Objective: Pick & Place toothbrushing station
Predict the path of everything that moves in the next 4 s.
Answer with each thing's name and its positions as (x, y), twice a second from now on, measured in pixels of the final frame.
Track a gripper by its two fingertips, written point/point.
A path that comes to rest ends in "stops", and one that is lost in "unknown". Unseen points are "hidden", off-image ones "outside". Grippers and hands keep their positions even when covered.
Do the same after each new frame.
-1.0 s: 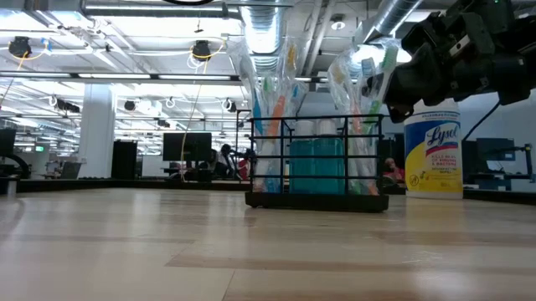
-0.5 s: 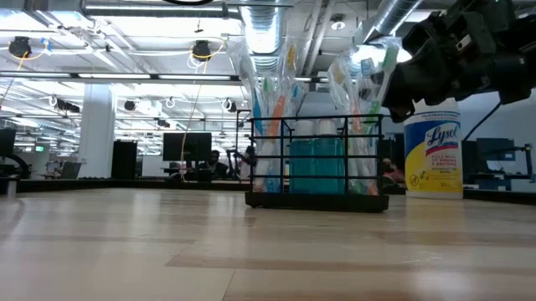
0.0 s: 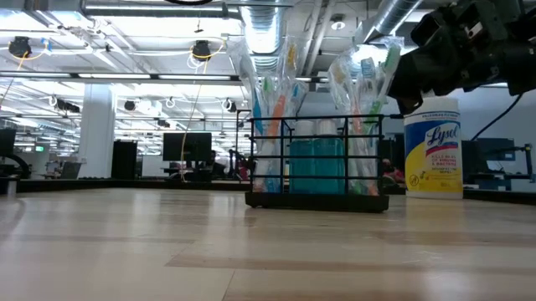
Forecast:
robot's left gripper: outside outside outside outside (156, 14)/(156, 14) (143, 0)/(143, 0) outside (129, 15)/(129, 15) (129, 14)/(129, 14)
robot's right gripper: (379, 69)/(368, 85) (388, 61)/(378, 75) (404, 44)/(394, 57) (440, 32)/(429, 45) (431, 47)/(423, 58) (432, 56)/(424, 66) (432, 55)/(424, 67) (432, 55)/(425, 67) (431, 48)/(423, 60)

